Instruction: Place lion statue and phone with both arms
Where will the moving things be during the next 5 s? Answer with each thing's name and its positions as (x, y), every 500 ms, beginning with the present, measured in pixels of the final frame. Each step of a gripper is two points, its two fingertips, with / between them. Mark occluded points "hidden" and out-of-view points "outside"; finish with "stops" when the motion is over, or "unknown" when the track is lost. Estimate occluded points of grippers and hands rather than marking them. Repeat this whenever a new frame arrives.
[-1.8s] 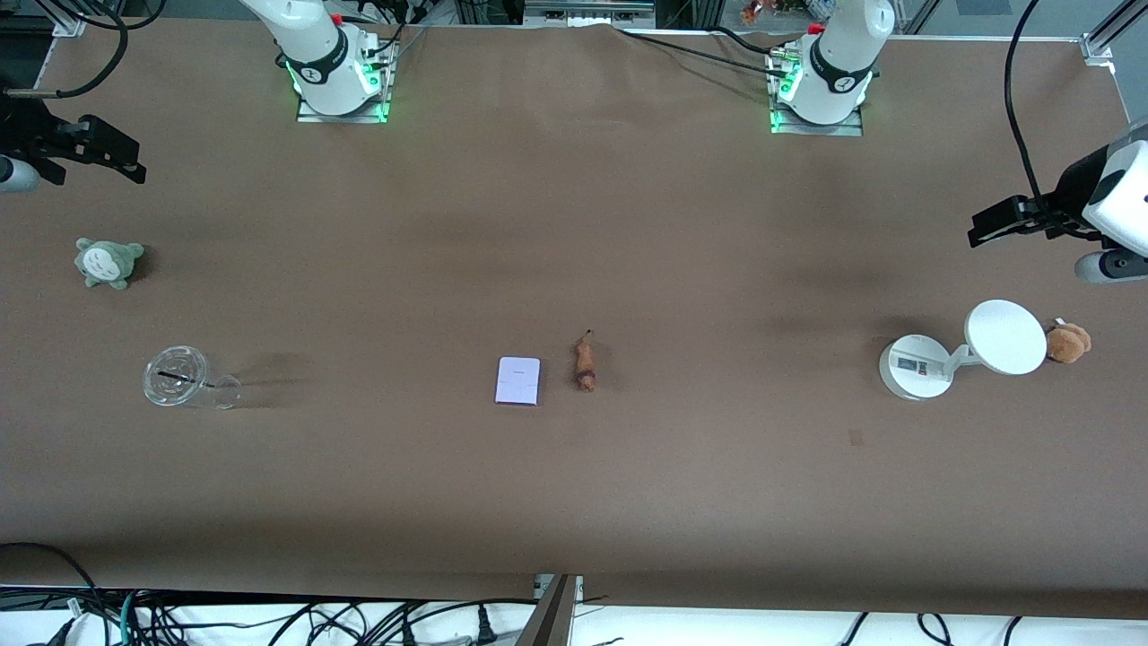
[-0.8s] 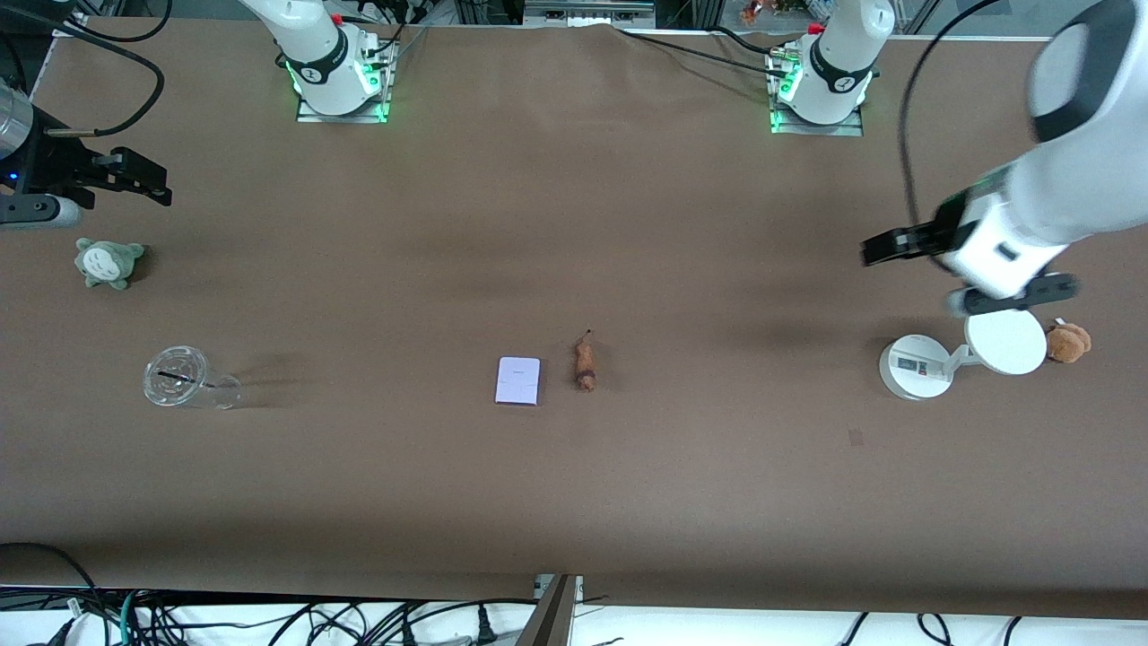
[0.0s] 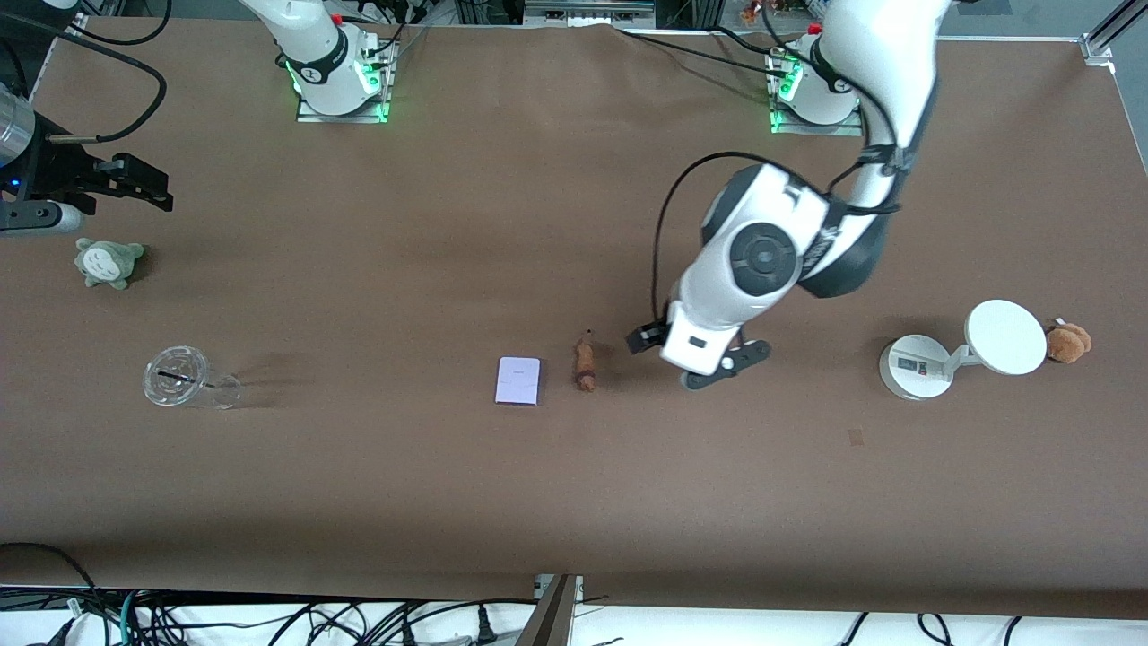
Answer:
brown lion statue: (585, 362) (585, 362) (585, 362) hidden hidden hidden hidden hidden (807, 400) (816, 395) (838, 389)
robot's left gripper: (641, 343)/(690, 323) (581, 350)/(626, 331) (559, 358)/(605, 342) (559, 365)/(605, 352) (568, 364)/(594, 358) (569, 366)/(589, 362) (571, 369)/(588, 365) (653, 396)/(671, 393) (779, 394)/(798, 393) (804, 393)/(822, 391) (835, 388)/(852, 387)
robot's right gripper: (97, 208)/(167, 205) (105, 210)/(175, 206) (105, 211)/(175, 206) (106, 211)/(175, 207) (107, 211)/(177, 206) (108, 211)/(177, 207) (113, 214)/(182, 209) (121, 217)/(190, 212) (234, 242)/(300, 243) (327, 299)/(388, 304) (421, 336)/(476, 340)

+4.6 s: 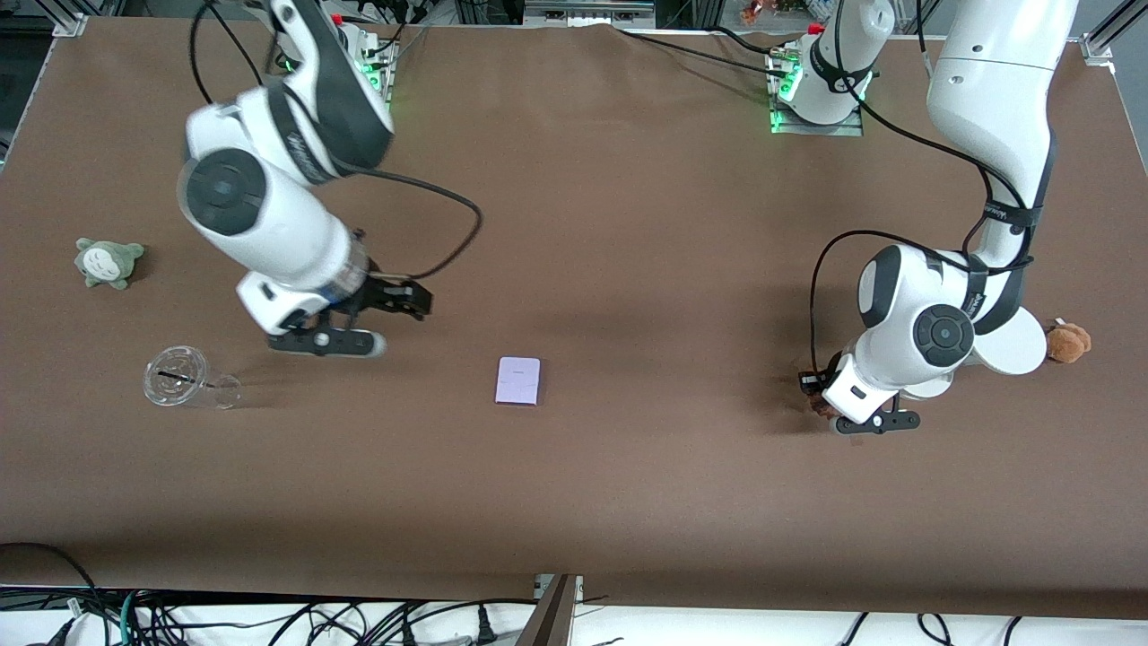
brown lion statue: (820, 393) (845, 388) stops
lavender folded phone: (518, 380) (518, 380) (518, 380) (518, 380) (518, 380) (518, 380) (517, 380) (473, 382) (396, 374) (355, 382) (335, 397)
robot's left gripper: (809, 389)/(826, 388) (838, 389)/(856, 388) (842, 388)/(863, 388) (836, 387)/(884, 386) (844, 369)/(897, 370) (876, 290)/(939, 289) (950, 231)/(1024, 227) (973, 206)/(1043, 197) stops
robot's right gripper: (360, 312)/(419, 316) (434, 341)/(487, 344) (464, 357)/(514, 359) (476, 364)/(524, 366) (489, 367)/(535, 369) (493, 378)/(538, 380) (498, 385)/(538, 386) (462, 384)/(504, 386) (362, 372)/(411, 368) (326, 384)/(372, 379) (309, 399)/(352, 394)

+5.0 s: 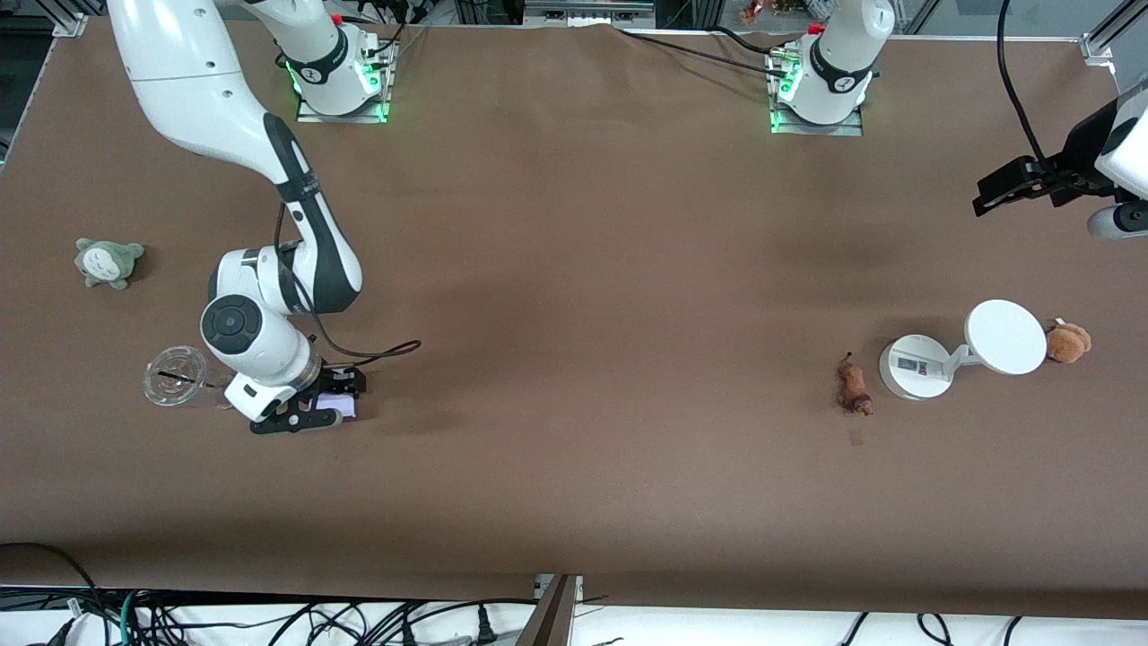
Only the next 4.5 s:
lavender folded phone: (335, 397) (312, 403) (297, 406) (285, 407) stops
robot's left gripper: (977, 209)/(1049, 200) (989, 209)/(1061, 201) (993, 213)/(1066, 204) (968, 239)/(1038, 232) (980, 239)/(1052, 232) (978, 237)/(1050, 230) (961, 252)/(1032, 246) (952, 258)/(1023, 254) (945, 262)/(1017, 258) (939, 268)/(1009, 265)
robot's right gripper: (310, 399)/(353, 394) (292, 411)/(334, 405) (271, 413)/(313, 405) (258, 413)/(300, 405) (254, 414)/(304, 404) (239, 405)/(292, 397) (202, 309)/(265, 302) (152, 219)/(222, 215) (149, 206)/(218, 204) (77, 191)/(147, 194)

